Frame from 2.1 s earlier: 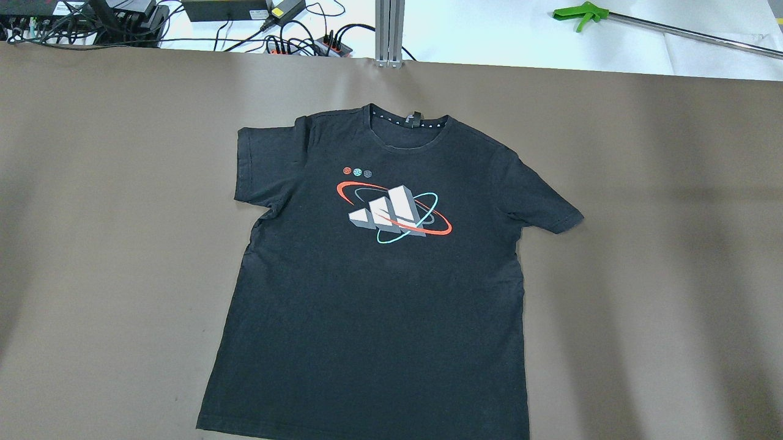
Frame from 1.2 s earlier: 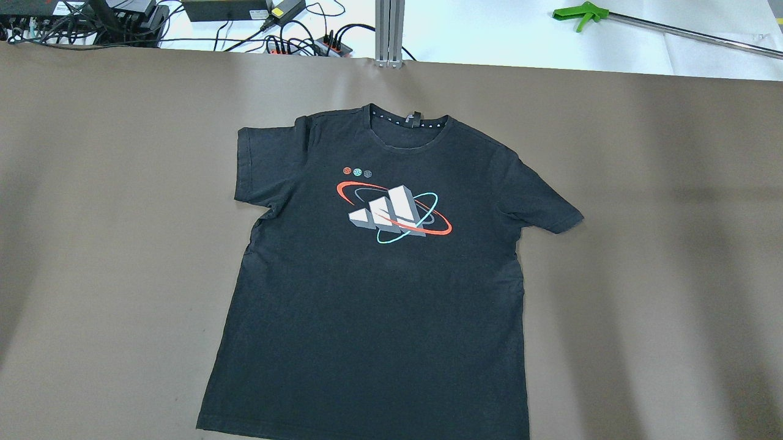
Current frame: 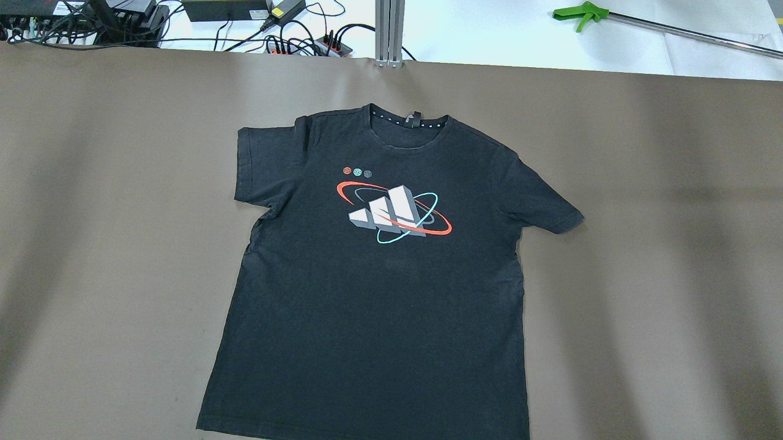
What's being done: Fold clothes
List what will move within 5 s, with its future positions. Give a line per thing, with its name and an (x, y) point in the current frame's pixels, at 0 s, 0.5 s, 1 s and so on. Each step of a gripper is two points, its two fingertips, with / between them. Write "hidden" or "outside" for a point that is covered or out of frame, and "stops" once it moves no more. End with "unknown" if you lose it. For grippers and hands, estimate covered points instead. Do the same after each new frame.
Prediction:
robot's left gripper: outside (6, 62)/(55, 78) (101, 63)/(142, 70) (168, 81)/(204, 80) (190, 88)/(226, 87) (193, 86)/(228, 85) (194, 87)/(229, 85) (195, 86)/(230, 84) (193, 87)/(229, 86) stops
robot's right gripper: outside (768, 129)/outside (682, 143)/(729, 138) (608, 175)/(647, 177) (571, 204)/(607, 207) (562, 212)/(596, 214) (567, 215)/(572, 215) (550, 201)/(551, 201) (501, 183)/(502, 183) (448, 163)/(448, 163) (435, 167)/(452, 169)

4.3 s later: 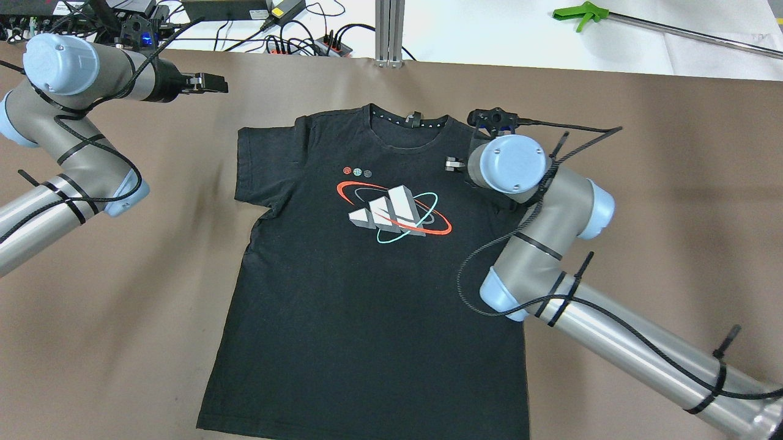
robot's left gripper: (192, 89)/(227, 87) (194, 91)/(230, 90) (197, 92)/(233, 92) (217, 116)/(251, 118) (222, 133)/(256, 141) (215, 136)/(249, 145) (225, 142)/(257, 151) (235, 145)/(254, 151) (254, 143)/(255, 143) (272, 131)/(273, 131) (334, 152)/(335, 152)
robot's right gripper: (465, 167)/(465, 167) (441, 165)/(444, 165) (431, 161)/(463, 165) (462, 163)/(503, 168) (470, 171)/(511, 175) (468, 174)/(509, 178) (469, 175)/(510, 178) (470, 175)/(511, 179) (471, 175)/(512, 179) (473, 176)/(514, 180) (477, 179)/(517, 182)

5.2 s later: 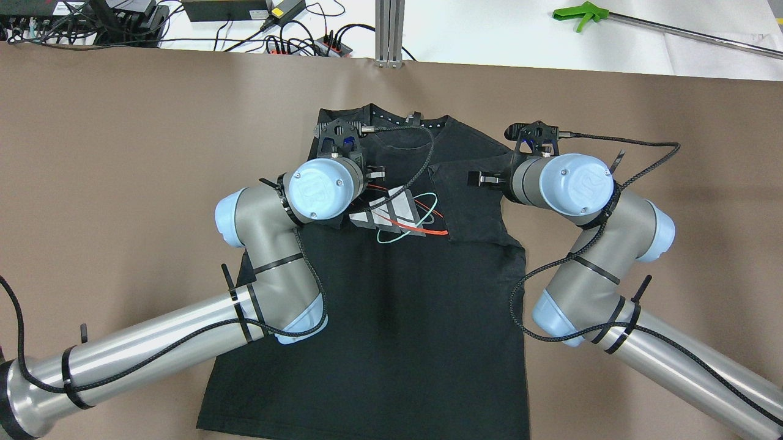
black printed t-shirt: (382, 284) (382, 284) (382, 284) (382, 284) (382, 284) (382, 284) (380, 282) (376, 279) (371, 275) stops
robot's left gripper: (358, 168)/(360, 168) (345, 170)/(372, 169) (329, 145)/(368, 142) (307, 120)/(343, 119) (300, 105)/(336, 104) (303, 108)/(338, 107) (317, 113)/(339, 113) (329, 111)/(330, 111) (298, 92)/(300, 92) (287, 92)/(307, 91) (297, 104)/(333, 100)
robot's right gripper: (478, 180)/(518, 183) (476, 182)/(516, 185) (473, 180)/(513, 184) (471, 179)/(511, 182) (472, 179)/(512, 183) (474, 181)/(515, 184) (476, 182)/(516, 186) (476, 184)/(516, 187) (474, 183)/(514, 187) (467, 180)/(508, 183) (454, 179)/(495, 183)

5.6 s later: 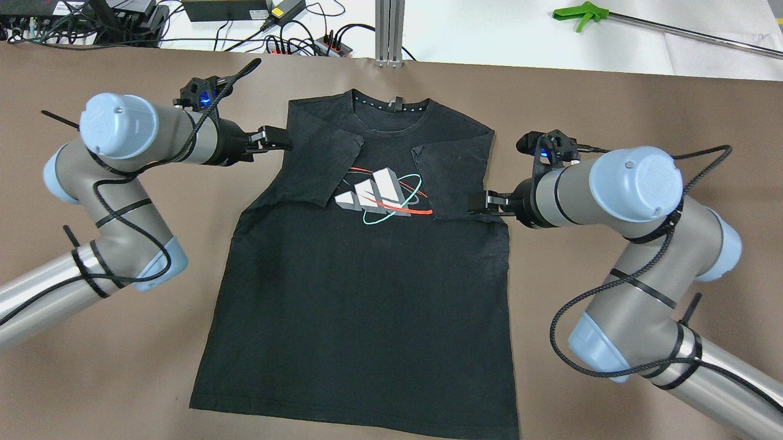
robot's left gripper: (269, 148)/(304, 138) (212, 196)/(249, 186) (172, 220)/(209, 208) (164, 221)/(202, 209) (162, 222)/(200, 210) (160, 221)/(198, 210) (160, 221)/(198, 210) (160, 221)/(198, 210) (159, 221)/(197, 210) (151, 241)/(186, 232) (184, 297)/(218, 287)
robot's right gripper: (472, 209)/(515, 214) (487, 251)/(531, 262) (515, 320)/(553, 326) (506, 371)/(544, 372) (491, 403)/(530, 402) (489, 416)/(529, 414) (489, 423)/(525, 420) (498, 422)/(507, 421) (495, 423)/(496, 423) (489, 414)/(490, 414) (490, 397)/(491, 397)

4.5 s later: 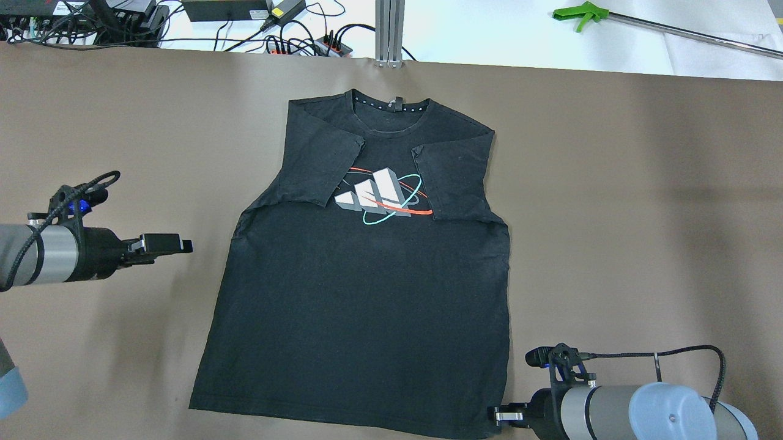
black printed t-shirt: (368, 273) (367, 272) (367, 271) (367, 271) (367, 271) (367, 272) (368, 277) (369, 281) (371, 288) (379, 301) (382, 282)
robot's left gripper: (151, 243)/(186, 233) (185, 299)/(219, 289) (193, 348)/(229, 340) (186, 375)/(222, 369) (186, 384)/(222, 379) (194, 382)/(219, 379) (215, 384)/(216, 384) (221, 378)/(222, 377) (232, 393)/(233, 393) (230, 408)/(231, 408) (275, 339)/(275, 339)
robot's right gripper: (489, 414)/(490, 414) (490, 397)/(491, 397) (489, 392)/(490, 392) (489, 391)/(490, 391) (486, 389)/(487, 389) (485, 388)/(486, 388) (481, 388)/(482, 388) (472, 406)/(473, 406) outside (499, 432)/(500, 432) (495, 330)/(495, 331)

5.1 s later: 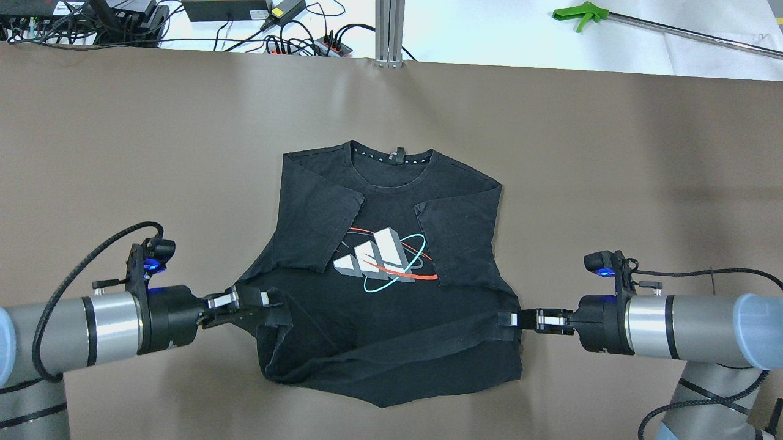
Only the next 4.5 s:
black printed t-shirt: (383, 277) (380, 269) (380, 254) (382, 241) (382, 236) (379, 232) stops
robot's left gripper: (282, 320)/(283, 320) (255, 244)/(255, 243) (258, 219)/(258, 218) (236, 188)/(236, 187) (242, 181)/(243, 180) (248, 171)/(248, 170) (238, 170)/(239, 169) (238, 168)/(239, 167) (243, 166)/(244, 166) (250, 161)/(250, 160)
robot's right gripper: (496, 318)/(497, 318) (499, 272)/(499, 272) (517, 232)/(518, 232) (533, 202)/(534, 203) (514, 185)/(514, 185) (514, 174)/(515, 174) (528, 172)/(529, 172) (522, 168)/(523, 168) (517, 167)/(518, 167) (526, 161)/(527, 162)

